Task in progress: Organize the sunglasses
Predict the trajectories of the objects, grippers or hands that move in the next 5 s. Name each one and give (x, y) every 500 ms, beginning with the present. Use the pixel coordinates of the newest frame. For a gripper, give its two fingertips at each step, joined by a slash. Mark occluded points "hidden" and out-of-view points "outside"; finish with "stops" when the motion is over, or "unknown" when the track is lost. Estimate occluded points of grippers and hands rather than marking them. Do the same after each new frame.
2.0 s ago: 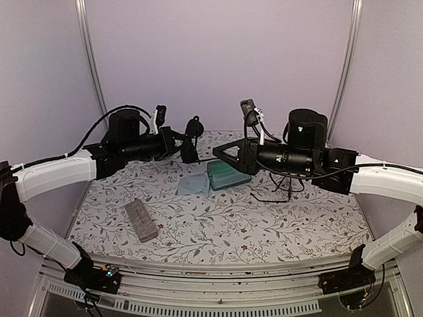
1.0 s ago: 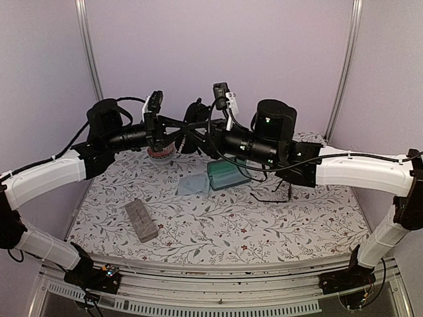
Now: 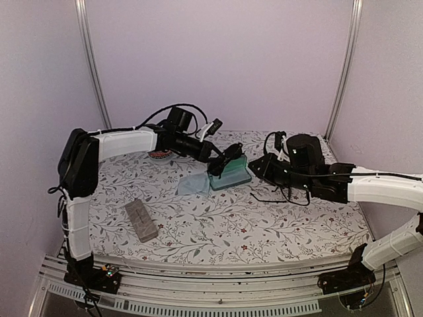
dark sunglasses: (225, 160) (229, 162) (229, 165) (228, 169) (228, 175) (229, 178) (228, 180) (227, 180) (228, 181) (230, 182) (232, 182)
robot's left gripper: (224, 159)/(224, 159) (228, 161)/(228, 161) (227, 165)/(227, 165) (226, 169)/(226, 169) (226, 170)/(228, 174) (226, 170)/(231, 180) (216, 144)/(226, 154) (208, 164)/(221, 171) (212, 177)/(222, 180) (212, 183)/(222, 185) (210, 176)/(221, 178)
robot's right gripper: (249, 165)/(253, 167) (250, 177)/(254, 180) (247, 185)/(250, 187) (249, 184)/(252, 186) (249, 185)/(252, 188) (248, 187)/(251, 189) (236, 185)/(242, 189) (235, 188)/(243, 192) (240, 186)/(247, 191) (237, 174)/(243, 178) (235, 175)/(239, 178)

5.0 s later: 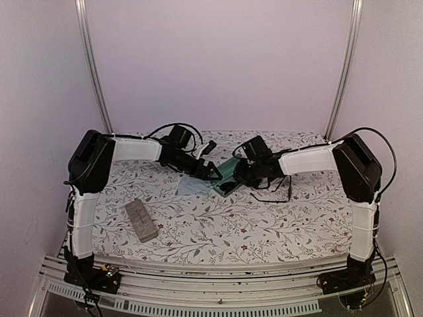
robot's left gripper: (210, 176)/(221, 178) (209, 171)/(221, 174) (208, 172)/(220, 175) (207, 176)/(218, 179) (205, 176)/(217, 178) (204, 175)/(216, 178) (203, 179)/(215, 181) (203, 179)/(215, 181) (203, 179)/(215, 181) (203, 179)/(215, 181) (204, 162)/(218, 165)

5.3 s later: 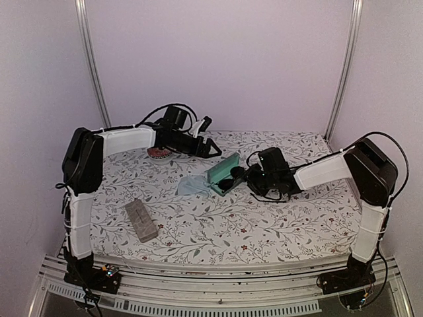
robot's left gripper: (208, 152)/(220, 154) (213, 164)/(220, 163) (218, 164)/(221, 163) (221, 167)/(225, 166) (229, 178)/(233, 177) (227, 175)/(236, 175) (219, 176)/(234, 180) (215, 185)/(231, 189) (214, 186)/(229, 190) stops
robot's right gripper: (242, 175)/(249, 183) (247, 181)/(251, 185) (243, 182)/(244, 183) (241, 182)/(241, 183) (240, 182)/(240, 183) (239, 180)/(240, 183) (237, 185)/(238, 186) (234, 186)/(234, 186) (232, 185)/(233, 186) (230, 179)/(232, 182) (229, 180)/(232, 182)

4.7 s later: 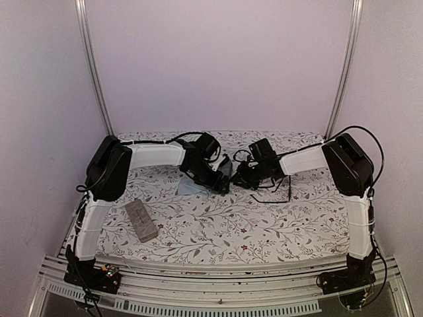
blue-gray glasses case: (222, 176) (222, 175) (221, 174) (222, 171) (227, 156) (234, 142) (236, 138) (236, 134) (234, 137) (233, 144) (231, 152)
robot's left gripper: (212, 187)/(228, 193) (212, 186)/(228, 191) (211, 187)/(225, 188) (214, 183)/(225, 181) (218, 176)/(226, 172) (224, 161)/(228, 155) (226, 157)/(229, 151) (225, 154)/(228, 149) (224, 157)/(226, 152) (222, 164)/(227, 161) (220, 167)/(231, 167)
robot's right gripper: (230, 181)/(233, 183) (229, 180)/(232, 182) (228, 179)/(233, 183) (231, 165)/(238, 173) (234, 162)/(240, 174) (234, 145)/(233, 158) (235, 136)/(232, 148) (233, 135)/(231, 145) (229, 139)/(228, 147) (228, 140)/(228, 154) (245, 148)/(253, 165)

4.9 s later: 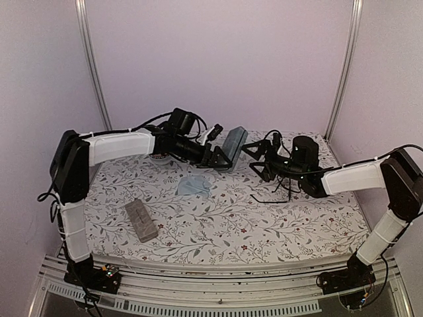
blue-gray glasses case: (231, 149) (227, 166) stops
taupe glasses case: (141, 221) (141, 221) (141, 221) (141, 221) (141, 221) (141, 221) (141, 221) (142, 220) (147, 220) (163, 201) (190, 163)
robot's left gripper: (220, 165)/(230, 165) (213, 174)/(228, 177) (211, 168)/(226, 171) (217, 175)/(226, 175) (187, 153)/(207, 155) (119, 119)/(145, 115) (117, 197)/(138, 190) (130, 221)/(151, 213) (139, 218)/(160, 216) (149, 210)/(166, 210) (194, 157)/(204, 155)
robot's right gripper: (242, 148)/(249, 165) (248, 151)/(262, 167) (242, 157)/(259, 171) (242, 165)/(260, 177) (228, 168)/(250, 177) (140, 211)/(167, 205) (166, 222)/(193, 218) (180, 213)/(207, 212) (191, 209)/(218, 210) (202, 205)/(226, 208) (210, 169)/(227, 170)

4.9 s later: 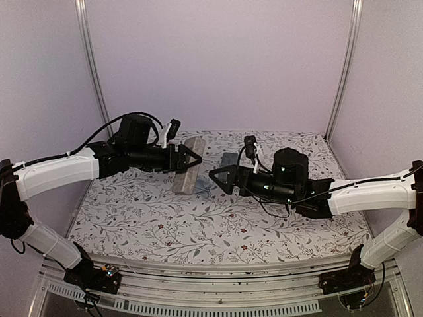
taupe glasses case: (189, 166) (195, 147) (200, 140) (202, 147) (188, 132) (193, 161) (209, 195) (224, 202) stops
robot's left gripper: (189, 163)/(201, 161) (208, 135)/(210, 132) (205, 131)/(206, 129) (202, 141)/(199, 141) (180, 127)/(175, 128) (187, 152)/(190, 152) (203, 200)/(212, 197) (217, 201)/(225, 197) (213, 200)/(223, 195) (203, 189)/(215, 185) (172, 165)/(188, 165)
robot's right gripper: (210, 174)/(228, 176) (194, 155)/(207, 156) (190, 155)/(195, 156) (206, 166)/(204, 164) (228, 146)/(228, 152) (232, 150)/(242, 157) (231, 183)/(248, 190) (228, 195)/(240, 198) (229, 195)/(233, 195) (233, 199)/(236, 200) (234, 204)/(241, 209)

